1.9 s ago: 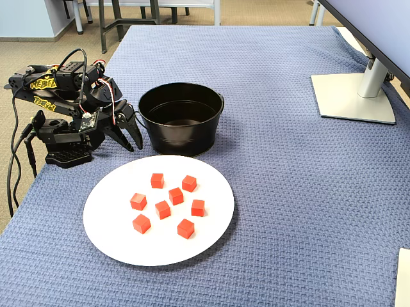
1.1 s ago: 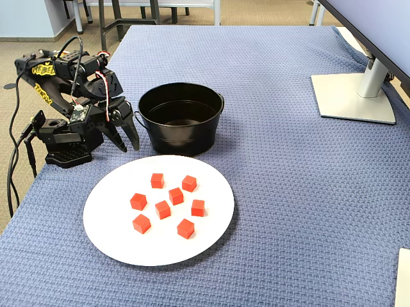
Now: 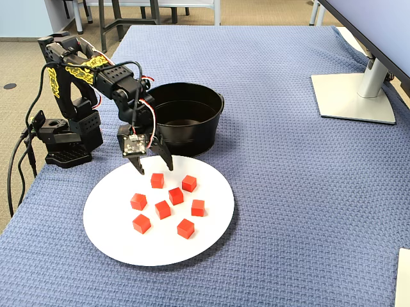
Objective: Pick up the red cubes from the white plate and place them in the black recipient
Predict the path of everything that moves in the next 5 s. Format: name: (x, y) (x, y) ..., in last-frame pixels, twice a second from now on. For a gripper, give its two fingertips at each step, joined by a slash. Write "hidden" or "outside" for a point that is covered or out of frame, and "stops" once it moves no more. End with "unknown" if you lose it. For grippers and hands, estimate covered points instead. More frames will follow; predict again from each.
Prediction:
red cube: (157, 180) (157, 180) (161, 160) (166, 141) (180, 110) (178, 129) stops
red cube: (138, 201) (138, 201) (138, 201) (138, 201) (138, 201) (138, 201) (138, 201) (138, 201) (138, 202) (144, 178) (152, 148)
gripper: (146, 177)/(164, 175) (149, 186)/(162, 186) (149, 186)/(151, 186) (149, 162)/(151, 162) (177, 113)/(179, 113) (174, 110)/(193, 105) (136, 175)/(153, 178) (126, 189)/(143, 193) (123, 201)/(138, 206) (127, 204)/(130, 205) (127, 196)/(129, 196)

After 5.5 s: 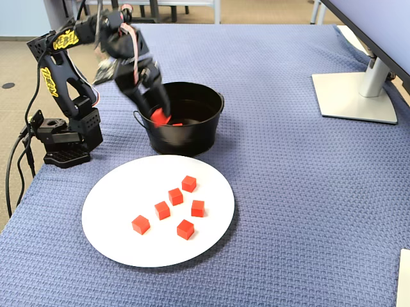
red cube: (160, 118) (183, 122) (177, 124) (177, 124) hidden hidden (177, 124) hidden hidden hidden (177, 124)
red cube: (189, 184) (189, 184) (189, 184) (189, 184) (189, 184) (189, 184) (189, 184) (184, 170) (186, 153) (188, 137) (191, 122)
gripper: (159, 121)/(161, 121) (176, 105)/(188, 99) (166, 149)/(181, 149) (169, 179)/(184, 183) (180, 179)/(195, 184) (183, 178)/(196, 183) (186, 184)/(197, 187) (183, 176)/(185, 177) (183, 115)/(185, 114) (183, 95)/(194, 90) (181, 148)/(199, 146)

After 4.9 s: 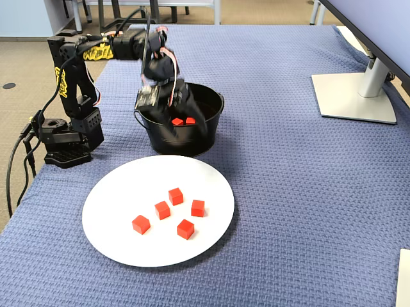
red cube: (198, 208) (198, 208) (198, 208) (198, 208) (195, 208) (186, 167) (178, 110) (174, 123) hidden hidden hidden
gripper: (181, 141)/(199, 139) (183, 183)/(203, 183) (187, 204)/(206, 205) (192, 210)/(207, 211) (196, 211)/(198, 211) (181, 180)/(183, 180) (174, 105)/(176, 104) (170, 92)/(186, 83) (178, 135)/(200, 131) (168, 197)/(187, 203) (168, 225)/(183, 232)

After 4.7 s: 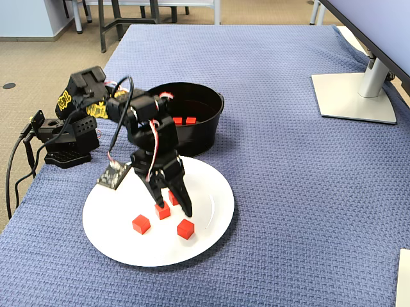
red cube: (186, 228) (186, 230) (188, 230) (187, 229) (185, 185) (183, 111) (188, 107) hidden hidden hidden hidden
gripper: (166, 212)/(183, 218) (170, 229)/(184, 235) (184, 233)/(197, 238) (186, 231)/(189, 232) (169, 210)/(171, 211) (184, 97)/(186, 96) (183, 87)/(203, 75) (175, 159)/(198, 157) (164, 189)/(186, 182) (167, 203)/(188, 195) (168, 207)/(183, 201)

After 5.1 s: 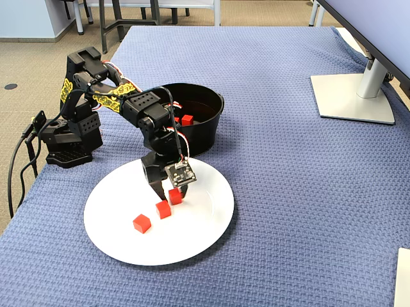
red cube: (175, 196) (174, 165) (187, 108) (184, 126) (184, 126) (184, 126) (184, 126) (184, 126) (184, 126) (190, 125) (203, 123)
red cube: (163, 210) (163, 210) (163, 210) (163, 210) (163, 210) (163, 210) (163, 210) (162, 208) (163, 176) (177, 127) (193, 119)
gripper: (170, 206)/(177, 203) (173, 170)/(175, 170) (182, 104)/(193, 97) (169, 161)/(190, 160) (147, 209)/(153, 223) (159, 197)/(164, 212) (163, 199)/(169, 212) (164, 208)/(169, 218) (166, 192)/(167, 193) (179, 102)/(180, 101) (170, 103)/(190, 100)

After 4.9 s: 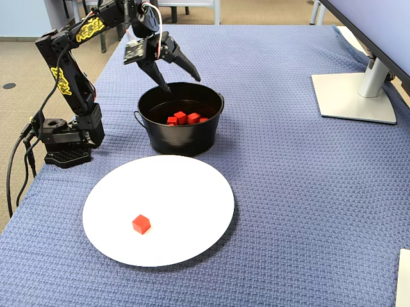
red cube: (142, 224) (142, 224) (142, 224) (142, 224) (142, 224) (142, 224) (142, 224) (142, 224) (140, 224) (147, 174) (179, 92)
gripper: (173, 93)/(194, 88) (141, 162)/(162, 163) (129, 213)/(146, 218) (134, 226)/(151, 232) (134, 231)/(137, 232) (134, 231)/(143, 235) (135, 233)/(146, 237) (138, 230)/(149, 235) (140, 228)/(141, 229) (147, 182)/(148, 182) (181, 98)/(183, 97)

